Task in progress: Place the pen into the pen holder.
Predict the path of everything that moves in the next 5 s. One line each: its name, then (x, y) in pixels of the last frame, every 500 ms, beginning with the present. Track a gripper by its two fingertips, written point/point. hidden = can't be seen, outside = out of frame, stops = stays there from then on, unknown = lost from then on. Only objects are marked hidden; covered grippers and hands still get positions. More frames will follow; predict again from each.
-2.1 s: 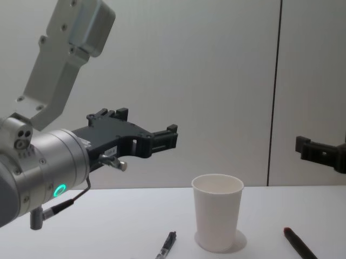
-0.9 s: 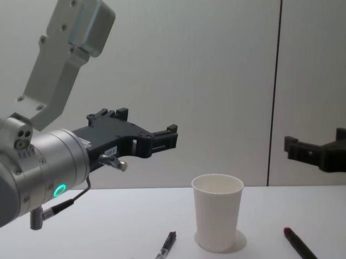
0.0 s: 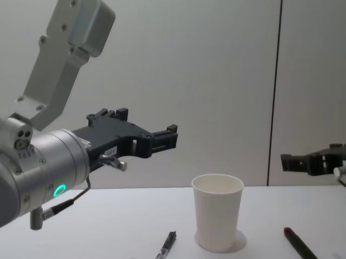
black marker with red ends: (308, 255) (308, 255) (308, 255) (308, 255) (308, 255) (308, 255) (308, 255) (308, 255) (307, 255) (302, 241) (295, 207)
right gripper: (284, 160)/(334, 148) (291, 176)/(336, 164) (288, 196)/(327, 184) (278, 212)/(312, 201) (272, 221)/(305, 212) (270, 223)/(302, 214) (272, 228)/(300, 220) (276, 234)/(297, 227) (283, 237)/(292, 233) (278, 218)/(286, 214) (272, 182)/(280, 179)

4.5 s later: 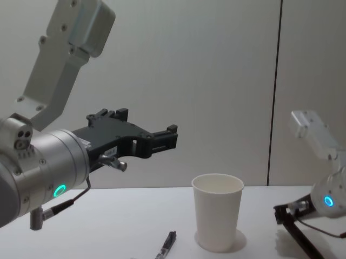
black marker with red ends: (302, 241) (295, 207) (286, 174) (271, 140) (248, 118) (232, 121) (222, 132) (218, 145) (217, 161) (216, 184) (213, 198)
right gripper: (278, 218)/(286, 214) (272, 182)/(280, 179) (265, 146)/(273, 143) (253, 110)/(262, 107) (234, 85)/(244, 83) (219, 88)/(230, 86) (209, 99)/(221, 97) (205, 112)/(217, 109) (202, 120)/(219, 117) (196, 123)/(228, 117) (200, 120)/(241, 113)

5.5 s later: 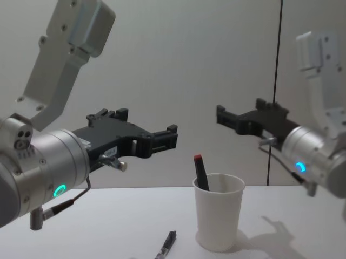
black marker with red ends: (207, 199) (213, 198) (212, 199) (215, 199) stops
left gripper: (124, 111)/(174, 128) (124, 111)/(174, 128) (124, 111)/(174, 128) (124, 111)/(174, 128) (124, 112)/(174, 128) (124, 119)/(174, 134) (122, 147)/(173, 158) (123, 187)/(172, 196) (124, 222)/(172, 231) (125, 242)/(171, 251) (128, 252)/(171, 258)
right gripper: (220, 110)/(260, 103) (256, 113)/(298, 104) (286, 122)/(329, 110) (305, 131)/(345, 118) (317, 142)/(345, 129) (323, 145)/(345, 132) stops

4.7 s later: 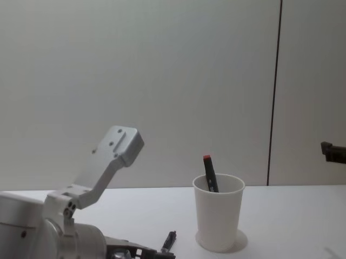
black and clear click pen: (161, 255) (161, 255) (161, 255) (166, 256) (173, 257) (161, 244) (147, 218) (161, 186) (188, 164) (223, 158) (255, 154)
left gripper: (125, 250)/(171, 258) (130, 254)/(171, 258) (134, 257)/(172, 258) (145, 258)/(170, 258) (158, 258)/(167, 258) (148, 250)/(157, 252) (134, 224)/(145, 227) (146, 193)/(157, 196) (170, 172)/(181, 175) (203, 164)/(213, 169) (232, 159)/(243, 165)

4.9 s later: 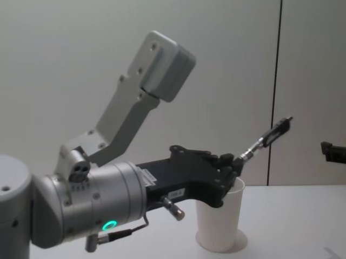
black and clear click pen: (251, 153) (270, 158) (283, 162) (286, 163) stops
left gripper: (229, 158)/(240, 163) (246, 164)/(257, 170) (258, 168)/(268, 174) (262, 169)/(272, 175) stops
right gripper: (324, 146)/(345, 134) (324, 146)/(345, 134) (326, 146)/(345, 135) (329, 146)/(345, 137) (337, 151)/(345, 148) (343, 155)/(345, 158) (345, 158)/(345, 168) (340, 153)/(345, 168) (335, 149)/(345, 168) (326, 144)/(340, 167) (312, 139)/(325, 165)

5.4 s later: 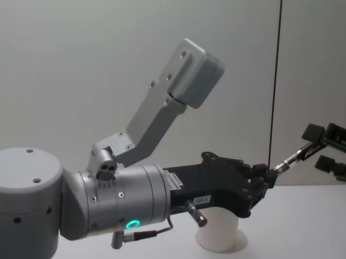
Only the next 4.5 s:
black and clear click pen: (288, 163) (288, 163) (288, 163) (288, 161) (288, 157) (289, 152) (291, 134) (295, 108) (272, 122) (250, 135)
left gripper: (263, 169)/(273, 175) (263, 169)/(273, 175) (263, 169)/(273, 175) (263, 169)/(274, 176) (261, 166)/(279, 180) (252, 159)/(290, 189) (248, 156)/(294, 193) stops
right gripper: (306, 132)/(319, 163) (302, 132)/(314, 164) (299, 135)/(308, 162) (297, 132)/(302, 149) (297, 130)/(299, 139) (298, 123)/(300, 132) (298, 104)/(300, 112) (298, 78)/(301, 84) (273, 94)/(277, 97) (248, 110)/(252, 111)

